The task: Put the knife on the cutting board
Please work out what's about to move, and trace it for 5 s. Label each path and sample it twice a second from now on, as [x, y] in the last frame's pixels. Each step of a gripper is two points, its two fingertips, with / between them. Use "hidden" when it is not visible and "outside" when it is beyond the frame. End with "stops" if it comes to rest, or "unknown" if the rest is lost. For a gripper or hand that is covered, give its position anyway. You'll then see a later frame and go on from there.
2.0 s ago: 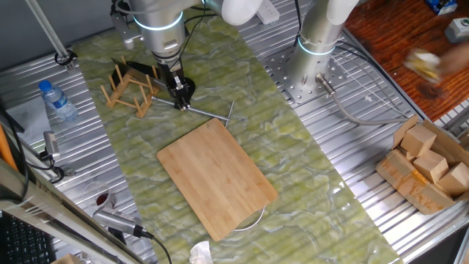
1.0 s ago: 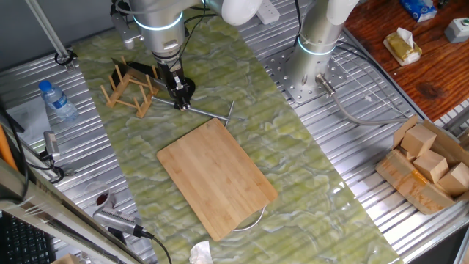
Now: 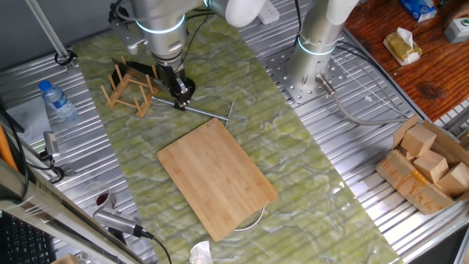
gripper: [186, 104]/[174, 90] [183, 100]/[178, 96] [180, 96]/[180, 96] [171, 86]/[171, 86] [164, 75]/[164, 75] [158, 71]/[158, 71] [156, 71]/[156, 71] [155, 71]/[155, 71] [143, 61]/[141, 62] [142, 56]/[134, 62] [141, 56]/[133, 62]

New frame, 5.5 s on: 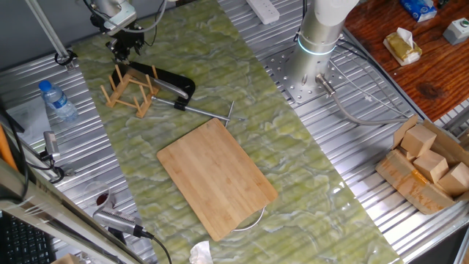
gripper: [141, 56]/[133, 63] [141, 56]/[133, 63] [142, 57]/[133, 64] [140, 61]/[132, 68] [140, 64]/[132, 72] [142, 67]/[134, 74] [145, 68]/[139, 73] [142, 71]/[141, 72] [139, 72]/[139, 72] [139, 68]/[139, 68] [138, 63]/[138, 63]

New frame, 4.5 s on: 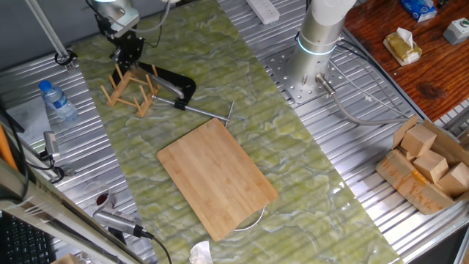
steel cleaver knife: [144, 78] [147, 73] [150, 68] [154, 65] [154, 69] [152, 74] [149, 78] [150, 78] [153, 81] [164, 95] [178, 117]
gripper: [139, 69]/[138, 69] [138, 64]/[138, 64] [140, 58]/[139, 58] [144, 51]/[144, 51] [149, 53]/[149, 53] [156, 58]/[156, 58] [162, 64]/[162, 64] [164, 66]/[164, 66] [165, 67]/[165, 67] [181, 87]/[181, 86] [194, 107]/[194, 107]

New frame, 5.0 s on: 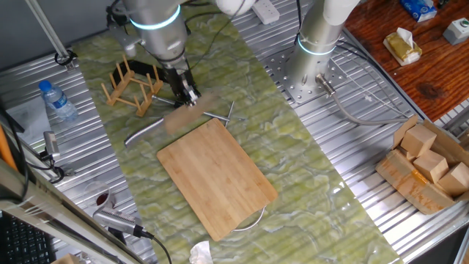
steel cleaver knife: [178, 117] [181, 119] [182, 120] [189, 134] [202, 156] [214, 179] [220, 188] stops
gripper: [194, 106]/[193, 106] [195, 106]/[195, 106] [195, 106]/[195, 106] [196, 110]/[196, 109] [211, 134]/[211, 134] [230, 167]/[229, 167] [234, 173]/[234, 173] [234, 174]/[233, 174] stops

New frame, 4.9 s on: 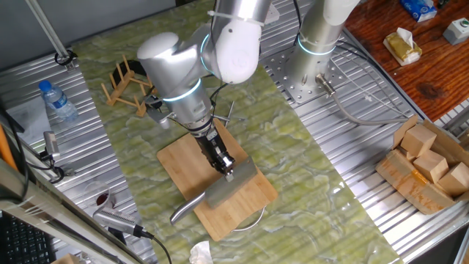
gripper: [234, 177]/[234, 177] [234, 178]/[234, 178] [234, 179]/[234, 179] [234, 180]/[234, 180] [235, 180]/[235, 180] [235, 179]/[235, 179] [237, 180]/[233, 178] [237, 180]/[233, 178] [236, 180]/[232, 178] [232, 175]/[231, 174] [219, 156]/[219, 156]

